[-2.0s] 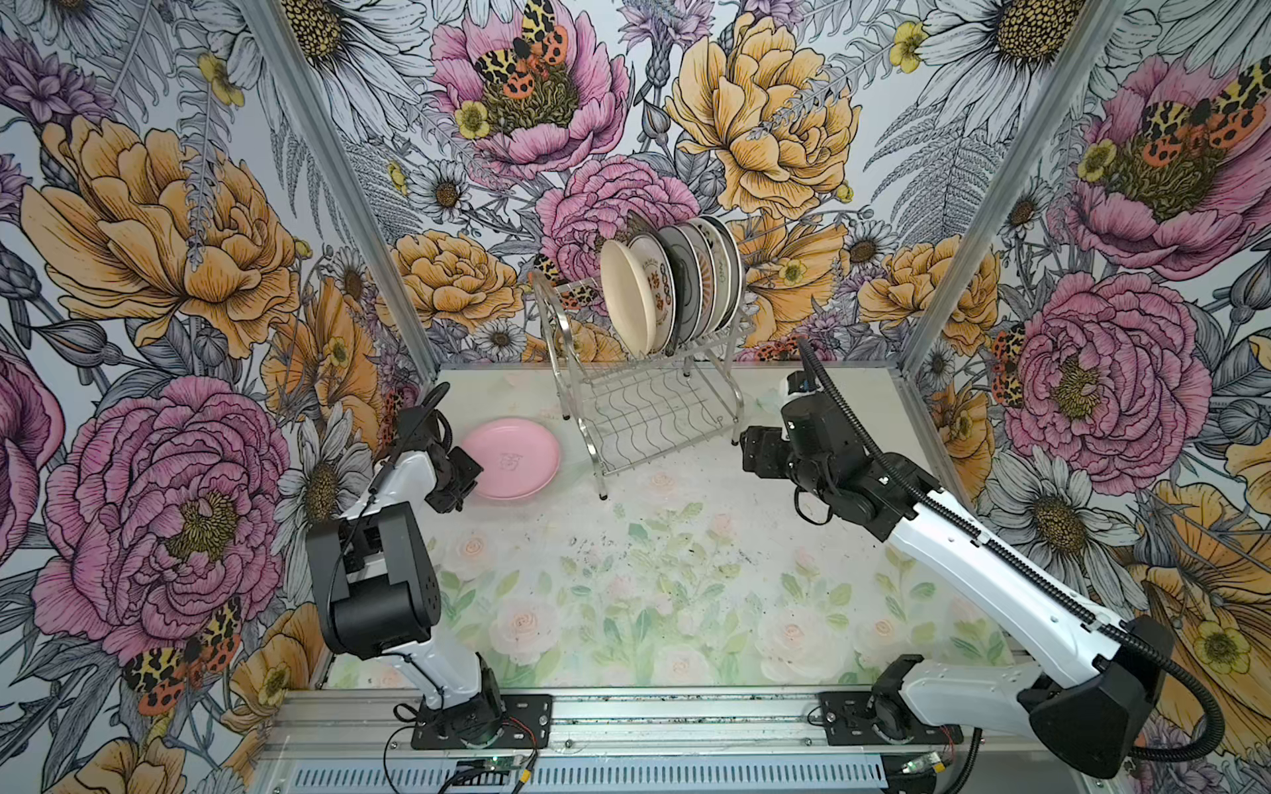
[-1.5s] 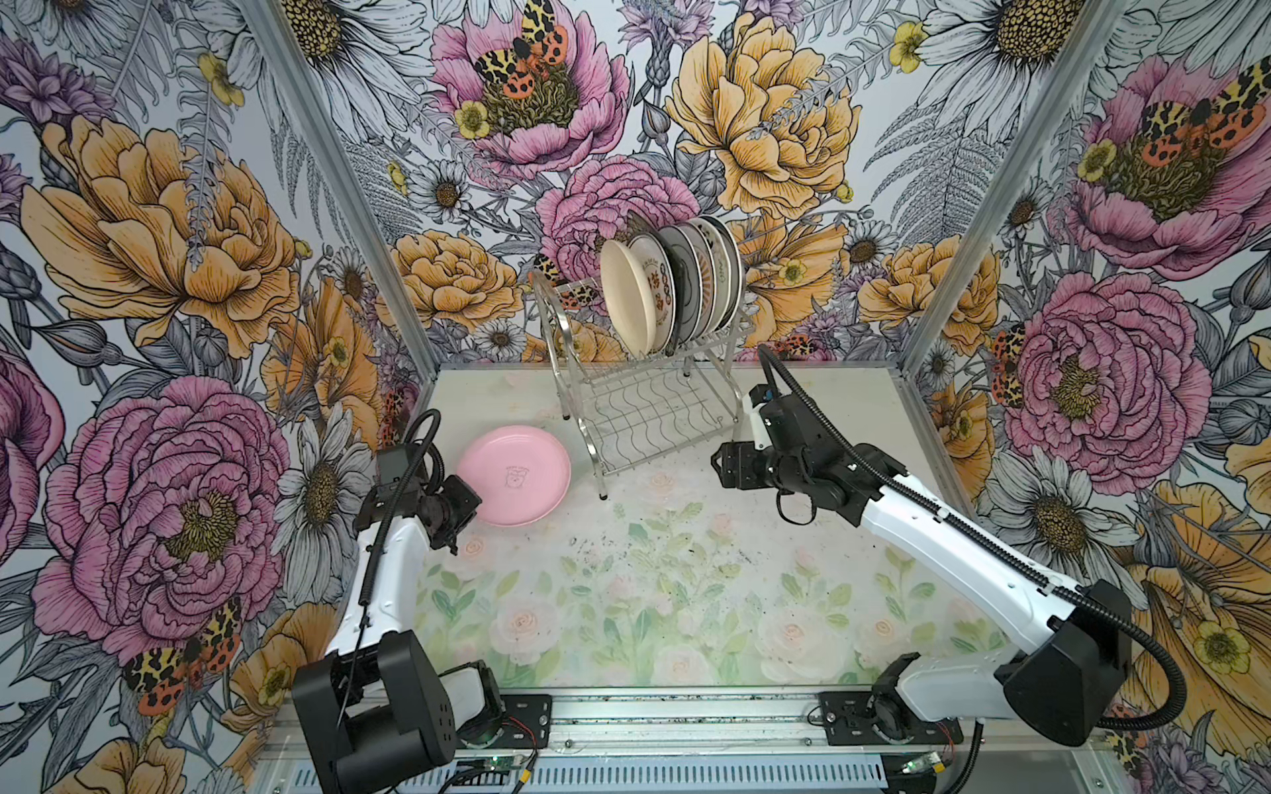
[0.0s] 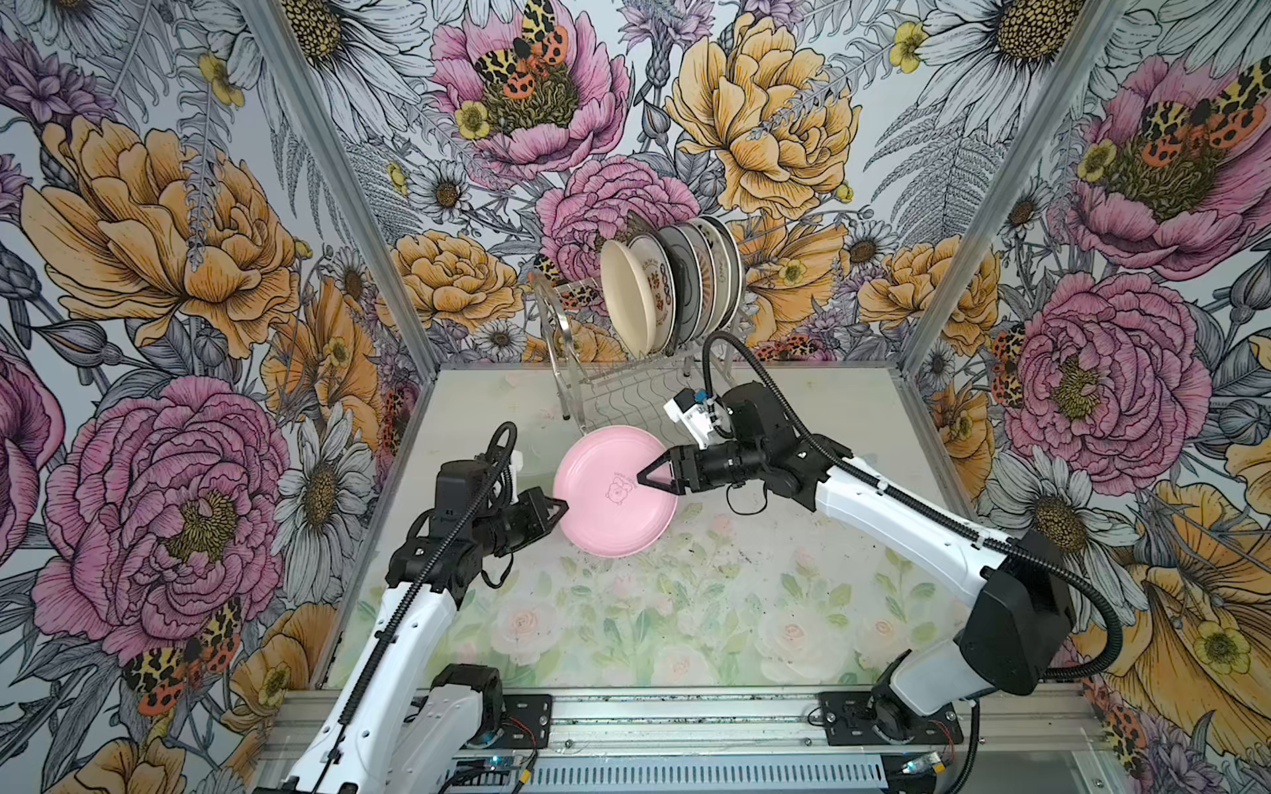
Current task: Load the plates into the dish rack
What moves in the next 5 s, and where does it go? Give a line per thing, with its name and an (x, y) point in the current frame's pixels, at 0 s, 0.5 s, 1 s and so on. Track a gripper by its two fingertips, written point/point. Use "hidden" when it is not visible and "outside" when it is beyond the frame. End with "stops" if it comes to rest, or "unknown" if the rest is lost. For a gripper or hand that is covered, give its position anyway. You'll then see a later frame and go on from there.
pink plate: (616, 490) (622, 484) (625, 479) (659, 429) (649, 381) (626, 337) (602, 293) stops
left gripper: (568, 504)/(562, 512) (573, 494)/(567, 502) (577, 483)/(570, 492) (567, 469)/(557, 486) stops
right gripper: (638, 476)/(661, 488) (651, 471)/(670, 482) (655, 469)/(671, 477) (693, 424)/(706, 434) (675, 389)/(686, 396) (641, 358)/(651, 363) (607, 328)/(615, 330) stops

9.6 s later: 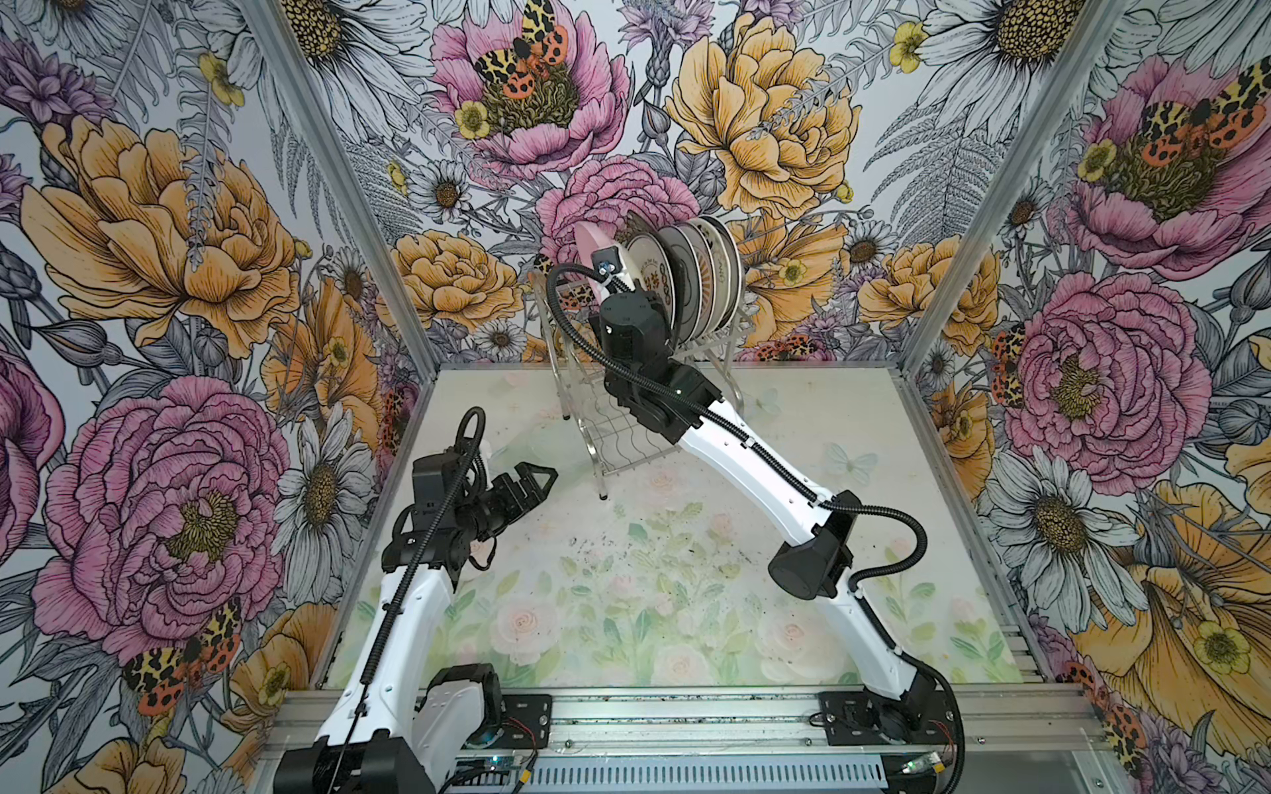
pink plate: (608, 282) (608, 289) (608, 296) (608, 298) (605, 300) (600, 304) (596, 314) (590, 318) (588, 316) (586, 308) (578, 310)
right gripper: (598, 320)/(606, 322) (598, 325)/(606, 327) (598, 330)/(606, 332) stops

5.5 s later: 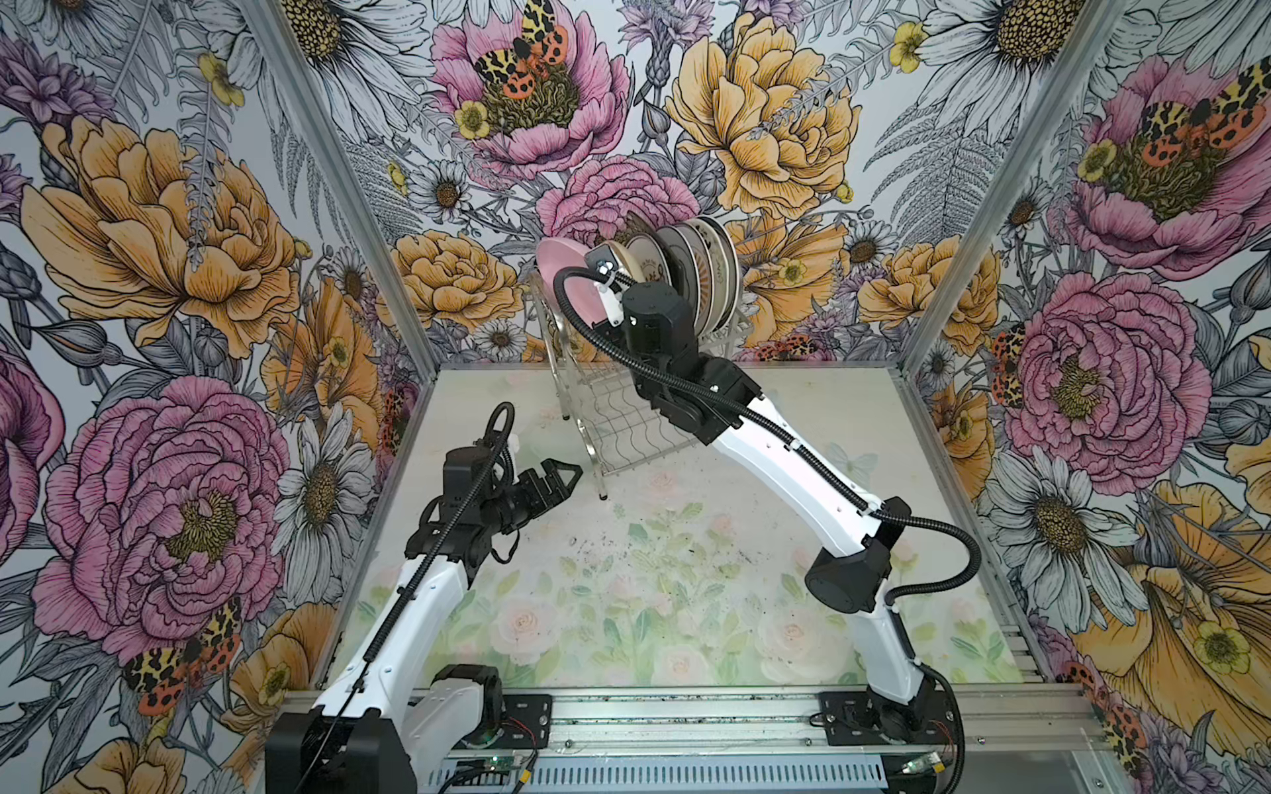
pink plate: (578, 294) (584, 260) (651, 260) (673, 276) (669, 274) (635, 287) (601, 304) (591, 309) (597, 316) stops
left gripper: (582, 468)/(572, 486) (604, 459)/(598, 476) (610, 437)/(606, 457) (598, 443)/(604, 461) (604, 468)/(610, 484) (619, 473)/(623, 493) (594, 472)/(597, 497) (575, 469)/(576, 498) stops
right gripper: (594, 328)/(602, 330) (608, 310)/(616, 312) (673, 306)/(683, 308) (697, 320)/(707, 322) (697, 322)/(707, 324) (659, 338)/(669, 338) (613, 355)/(621, 355) (591, 358)/(599, 358) (594, 357)/(601, 357) (592, 355)/(600, 355) (594, 351)/(607, 347)

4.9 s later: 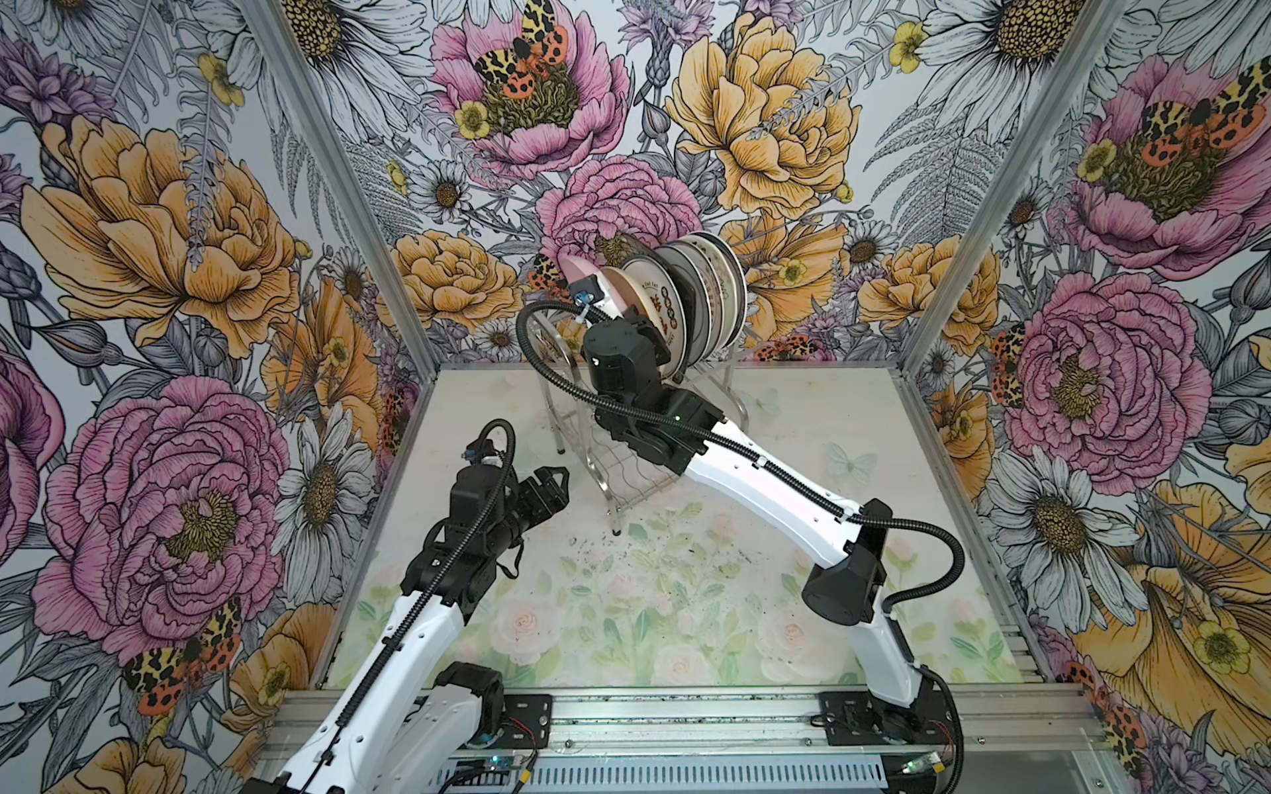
left gripper: (568, 468)/(568, 498) (568, 470)/(568, 498) (568, 470)/(568, 498) (566, 470)/(568, 500) (566, 470)/(568, 500) (566, 470)/(568, 500) (576, 474)/(577, 505) (569, 478)/(573, 511) (544, 474)/(550, 506) (523, 471)/(537, 501) (511, 467)/(530, 495)
right gripper: (596, 351)/(604, 351) (582, 351)/(626, 322) (588, 353)/(632, 322) (596, 361)/(645, 324) (598, 363)/(649, 328) (605, 360)/(656, 335) (657, 382)/(693, 365) (767, 407)/(770, 438) (830, 451)/(823, 484) (838, 461)/(831, 494) (827, 460)/(821, 495)

